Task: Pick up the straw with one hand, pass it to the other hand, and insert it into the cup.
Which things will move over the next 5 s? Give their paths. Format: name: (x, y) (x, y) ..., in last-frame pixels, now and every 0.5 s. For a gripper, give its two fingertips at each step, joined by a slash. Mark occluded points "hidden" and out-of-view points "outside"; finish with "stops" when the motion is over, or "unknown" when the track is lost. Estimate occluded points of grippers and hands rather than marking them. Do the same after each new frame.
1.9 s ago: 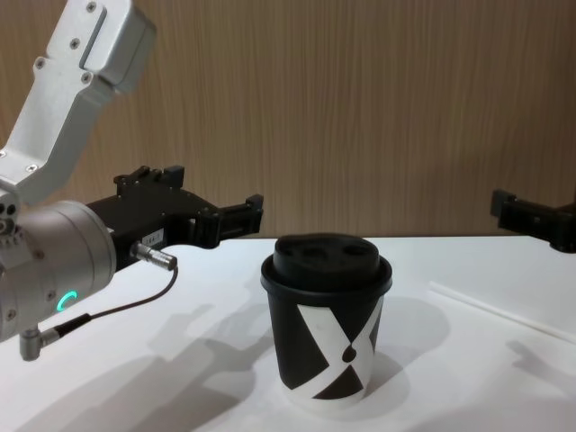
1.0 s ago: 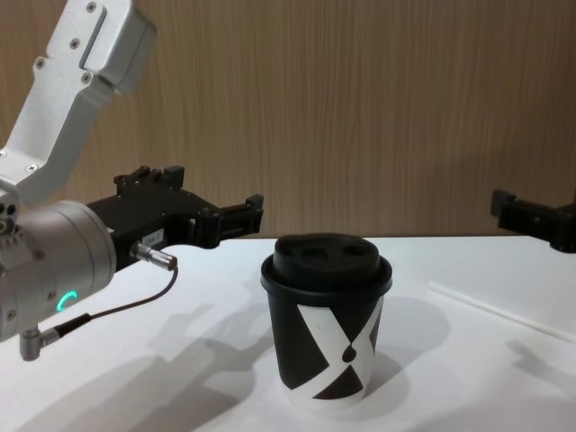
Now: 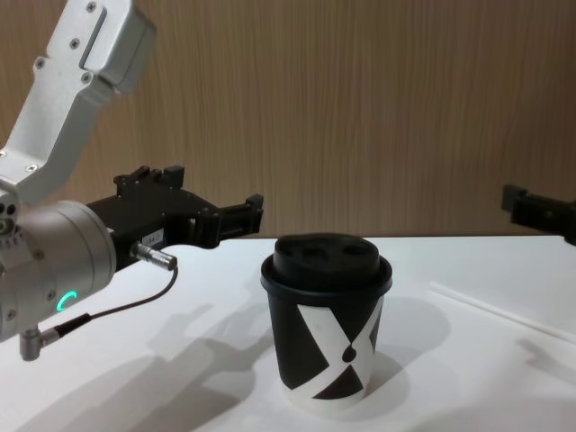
right gripper: (508, 199)/(574, 180) (532, 210)/(574, 193) (550, 267)/(574, 244) (559, 313)/(574, 283) (563, 329)/(574, 297) (566, 338)/(574, 305) (562, 344)/(574, 312) (562, 345)/(574, 319) (567, 345)/(574, 330) (572, 346)/(574, 339) (572, 334)/(574, 329)

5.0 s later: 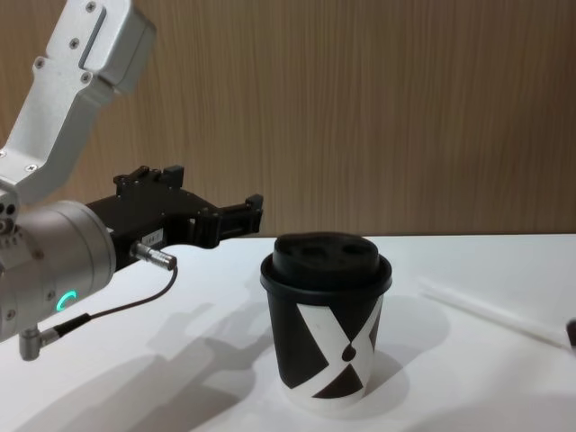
white straw: (525, 324) (511, 207) (470, 87) (431, 22) (410, 0) stops
left gripper: (257, 212)/(178, 176) (257, 212)/(178, 176) (257, 212)/(178, 176) (257, 212)/(178, 176) (259, 206)/(180, 172) (269, 173)/(189, 150) (278, 90)/(201, 89) (278, 10)/(205, 29) (288, 0)/(220, 8) (305, 0)/(239, 3) (321, 0)/(257, 0)
right gripper: (572, 334)/(574, 329) (548, 221)/(554, 217) (494, 101)/(501, 97) (444, 29)/(450, 27) (416, 0)/(422, 0) (411, 0)/(418, 0) stops

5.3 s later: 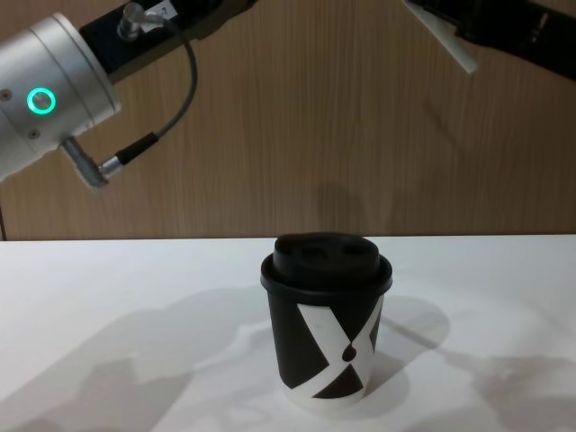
white straw: (406, 0) (406, 0) (406, 0) (406, 0) (406, 0) (405, 0) (405, 0) (390, 10) (371, 22) (353, 34) (333, 55)
left gripper: (330, 0)/(268, 0) (342, 0)/(281, 0) (348, 0)/(287, 0) (358, 0)/(300, 0) (365, 0)/(313, 0) (353, 0)/(322, 0) (342, 0)/(331, 0) (336, 0)/(330, 0) (333, 0)/(327, 0) (329, 0)/(324, 0) (319, 0)/(313, 0)
right gripper: (410, 0)/(417, 0) (410, 0)/(417, 0) (410, 0)/(417, 0) (410, 0)/(417, 0) (410, 0)/(417, 0) (410, 0)/(417, 0) (410, 0)/(417, 0) (402, 0)/(427, 0) (392, 0)/(441, 0) (383, 0)/(455, 0) (383, 0)/(455, 0)

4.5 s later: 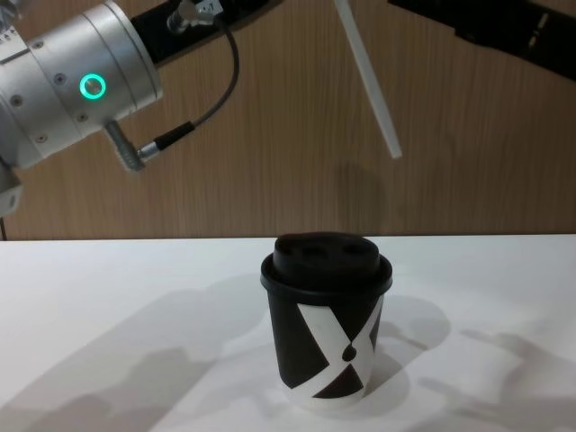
white straw: (353, 34) (333, 55) (314, 77) (312, 98) (321, 107) (331, 111) (338, 119) (341, 133) (345, 149) (360, 195) (370, 220)
left gripper: (329, 0)/(324, 0) (319, 0)/(313, 0) (310, 2)/(304, 3) (310, 22)/(303, 24) (318, 30)/(312, 33) (329, 32)/(322, 35) (336, 39)/(329, 41) (340, 52)/(334, 54) (345, 67)/(337, 69) (354, 79)/(326, 84) (346, 83)/(294, 92)

